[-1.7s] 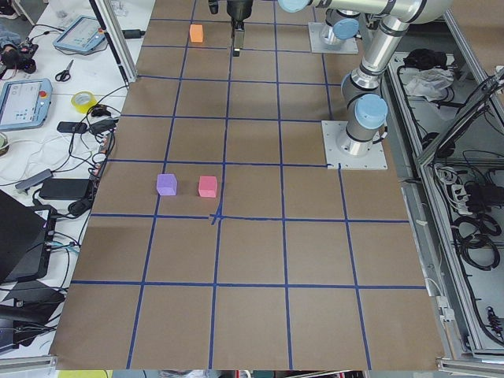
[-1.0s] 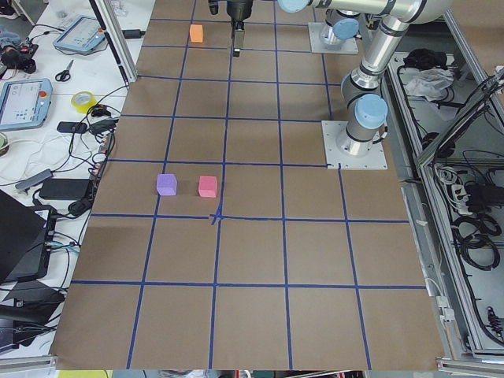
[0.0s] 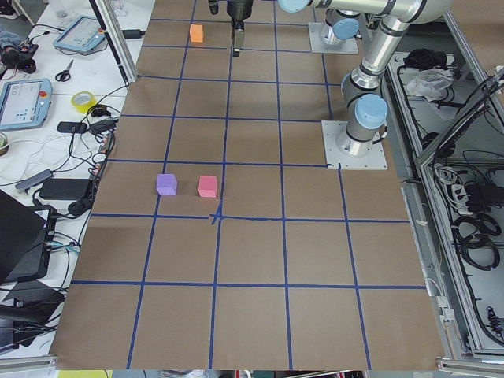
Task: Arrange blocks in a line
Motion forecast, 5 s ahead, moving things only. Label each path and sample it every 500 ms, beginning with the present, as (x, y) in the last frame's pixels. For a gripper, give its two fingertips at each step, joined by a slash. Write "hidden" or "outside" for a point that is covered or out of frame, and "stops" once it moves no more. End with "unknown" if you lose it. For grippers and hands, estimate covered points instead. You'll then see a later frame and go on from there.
robot's right gripper: outside outside outside outside outside (210, 8)/outside (202, 20)/(203, 10) (197, 30)/(199, 19) (196, 34)/(198, 24) (197, 37)/(198, 27) (196, 36)/(197, 29)

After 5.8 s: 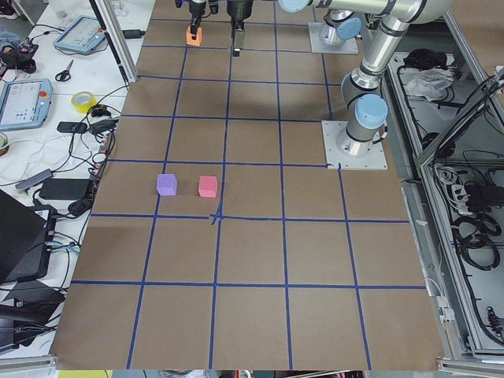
orange block: (194, 36) (200, 52) (206, 67) (209, 76) (210, 79) stops
robot's left gripper: (235, 57)/(233, 40) (235, 57)/(233, 40) (235, 57)/(233, 40) (235, 57)/(233, 40) (235, 57)/(233, 40) (235, 57)/(234, 40) (236, 56)/(234, 40) (236, 55)/(235, 38) (240, 64)/(238, 47) (218, 69)/(216, 50) (201, 73)/(202, 57)
robot's right gripper: (194, 38)/(196, 32) (200, 58)/(204, 52) (208, 75)/(211, 68) (210, 81)/(212, 74) (212, 83)/(213, 76) (211, 84)/(213, 73) (210, 59)/(213, 47) (214, 15)/(218, 4) outside outside outside

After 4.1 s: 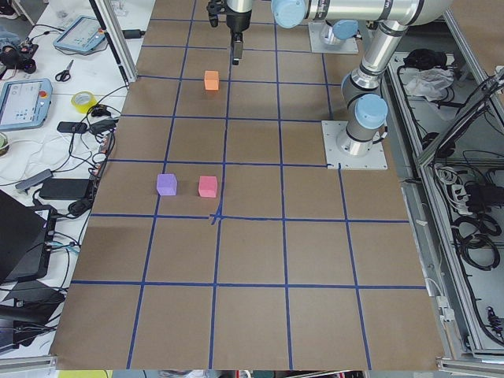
orange block: (211, 80) (211, 80) (211, 80) (211, 80) (211, 80) (211, 80) (203, 86) (195, 91) (188, 97) (183, 129) (180, 160)
robot's left gripper: (235, 65)/(233, 48) (211, 72)/(210, 53) (200, 73)/(201, 58) (198, 77)/(202, 63) (201, 80)/(204, 66) (204, 83)/(208, 69) (211, 87)/(213, 75) (207, 84)/(208, 76) (190, 100)/(189, 91) (185, 140)/(183, 129) (180, 166)/(181, 154)

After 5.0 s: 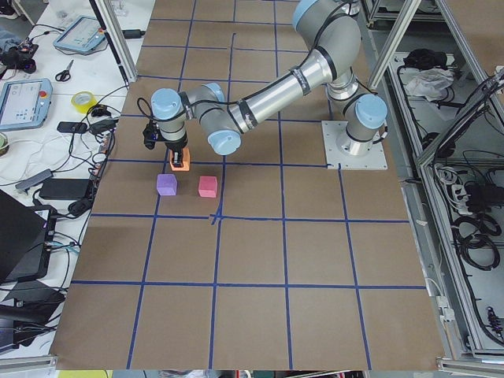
orange block: (180, 159) (181, 169) (183, 178) (185, 183) (189, 183) (192, 184) stops
robot's left gripper: (181, 165)/(182, 153) (178, 178)/(181, 166) (181, 187)/(183, 174) (187, 189)/(188, 176) (190, 188)/(191, 176) (192, 190)/(193, 178) (194, 191)/(196, 179) (192, 192)/(194, 178) (189, 185)/(192, 165) (196, 135)/(198, 115) (216, 81)/(216, 62)

